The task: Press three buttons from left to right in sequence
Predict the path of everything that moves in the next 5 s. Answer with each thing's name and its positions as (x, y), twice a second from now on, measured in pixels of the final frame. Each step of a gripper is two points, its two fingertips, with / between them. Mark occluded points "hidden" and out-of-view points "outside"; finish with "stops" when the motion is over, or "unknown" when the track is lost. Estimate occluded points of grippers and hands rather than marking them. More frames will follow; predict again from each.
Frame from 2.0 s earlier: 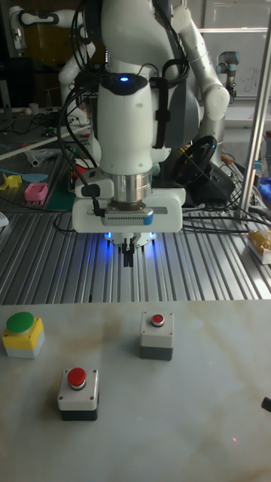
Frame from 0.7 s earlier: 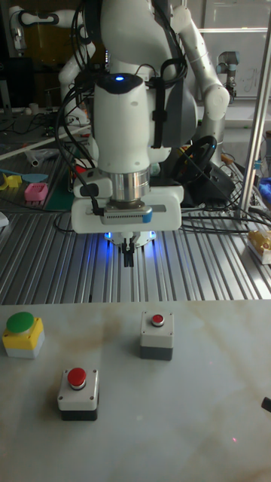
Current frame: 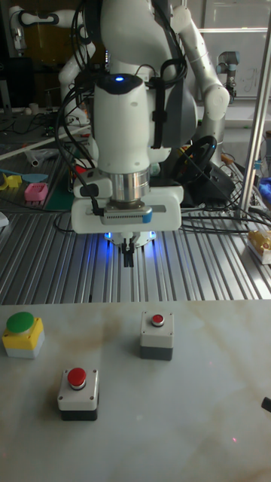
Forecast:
robot gripper: (126, 266)/(132, 266) (120, 270)/(125, 270) (114, 273)/(119, 273) (108, 277)/(113, 276) (107, 282)/(112, 282) (106, 284)/(112, 283) (106, 284)/(111, 284) stops

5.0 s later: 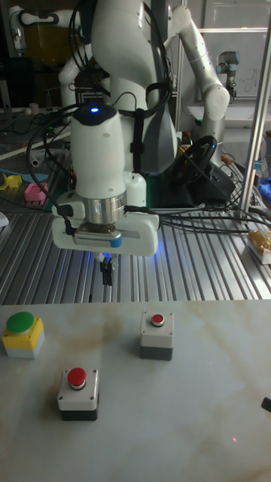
robot gripper: (105, 284)/(111, 285) (105, 284)/(111, 285) (105, 284)/(110, 284) (103, 285)/(108, 286) (94, 289)/(99, 289) (78, 290)/(83, 290) (62, 292)/(67, 292) (48, 293)/(53, 293) (35, 294)/(40, 294) (25, 296)/(30, 296) (21, 299)/(25, 299)

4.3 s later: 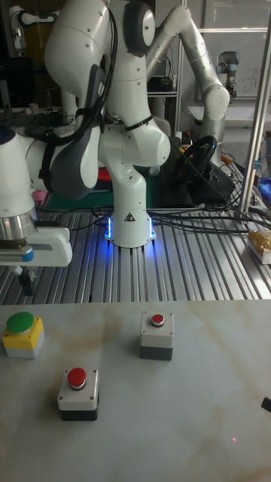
robot gripper: (27, 295)/(31, 295) (22, 298)/(27, 298) (18, 300)/(23, 300) (14, 303)/(19, 303) (14, 307)/(19, 307) (15, 311)/(20, 311) (16, 314)/(21, 314) (15, 315)/(20, 315) (15, 317)/(20, 317) (15, 318)/(20, 318) (15, 320)/(20, 320)

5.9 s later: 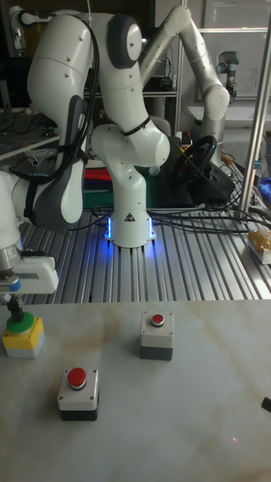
robot gripper: (15, 321)/(20, 321) (15, 321)/(20, 321) (15, 321)/(20, 321) (15, 321)/(20, 321) (26, 315)/(31, 315) (37, 309)/(42, 310) (48, 308)/(53, 308) (60, 306)/(65, 306) (66, 310)/(72, 311) (73, 314)/(78, 315) (75, 319)/(81, 320)

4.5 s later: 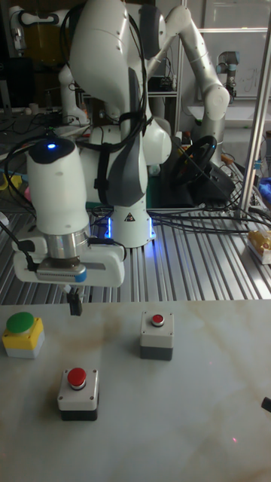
robot gripper: (73, 314)/(78, 315) (75, 319)/(81, 320) (77, 323)/(83, 324) (79, 327)/(85, 328) (81, 330)/(87, 331) (83, 330)/(88, 331) stops

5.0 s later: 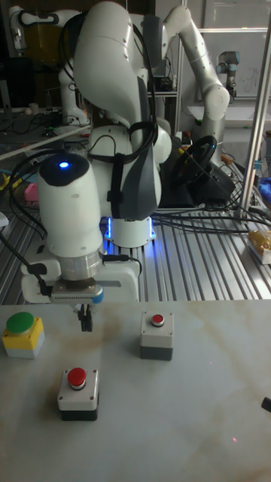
robot gripper: (84, 331)/(90, 331) (82, 338)/(88, 338) (81, 346)/(87, 346) (80, 351)/(86, 351) (78, 357)/(84, 357) (76, 362)/(83, 362) (75, 367)/(81, 367) (73, 371)/(80, 371) (72, 375)/(78, 375) (71, 377)/(77, 377) (72, 379)/(78, 379)

